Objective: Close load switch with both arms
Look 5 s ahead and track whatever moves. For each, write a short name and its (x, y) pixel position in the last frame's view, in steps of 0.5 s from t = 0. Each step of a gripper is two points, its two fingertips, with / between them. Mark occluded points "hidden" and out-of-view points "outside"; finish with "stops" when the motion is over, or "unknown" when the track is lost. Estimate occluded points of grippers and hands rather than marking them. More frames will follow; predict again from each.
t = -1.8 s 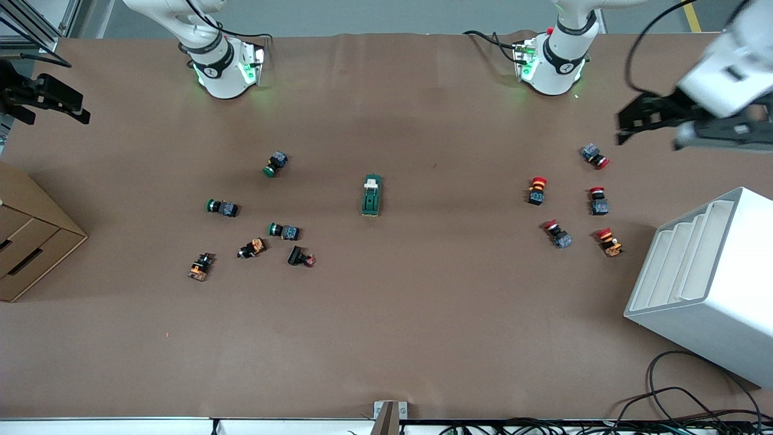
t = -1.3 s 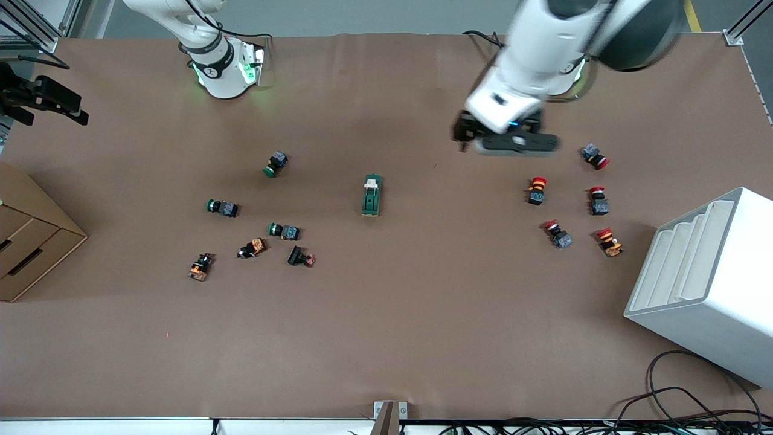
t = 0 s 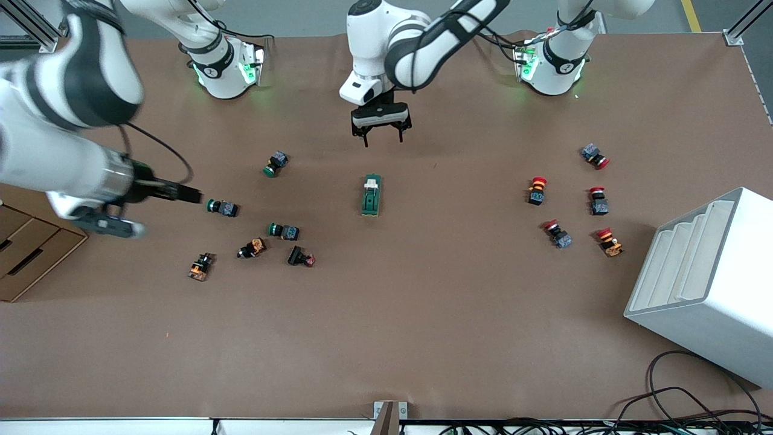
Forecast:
robot's left gripper: (367, 145)/(399, 140) (362, 149)/(392, 146) (365, 162)/(394, 160) stops
robot's right gripper: (163, 191)/(199, 198) (260, 189)/(289, 203) (328, 177)/(353, 190) (352, 175)/(376, 187) (359, 175)/(382, 189) (371, 179)/(393, 195) (373, 180)/(393, 197) (375, 197)/(395, 216) (374, 200)/(393, 218) (370, 209)/(390, 227) (370, 213)/(390, 231)

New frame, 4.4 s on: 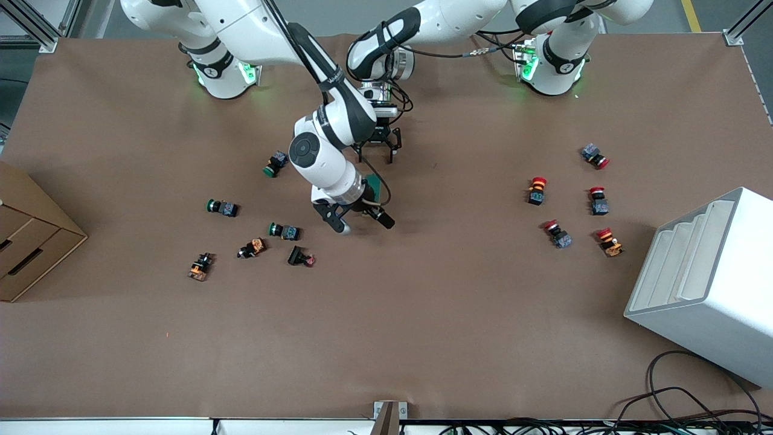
robot's left gripper: (362, 162)/(390, 163) (362, 162)/(390, 163) (362, 162)/(390, 163) (368, 165)/(397, 161) (355, 162)/(385, 155) (354, 171)/(385, 158) (402, 215)/(433, 193) (483, 245)/(521, 223) (576, 242)/(622, 228) (681, 176)/(733, 172) (708, 137)/(763, 139)
robot's right gripper: (371, 207)/(391, 225) (370, 212)/(390, 230) (358, 221)/(380, 239) (275, 224)/(305, 235) (167, 210)/(206, 215) (86, 209)/(129, 208) (67, 181)/(114, 179) (65, 179)/(112, 176) (43, 177)/(93, 175) (42, 175)/(93, 172) (42, 168)/(93, 167)

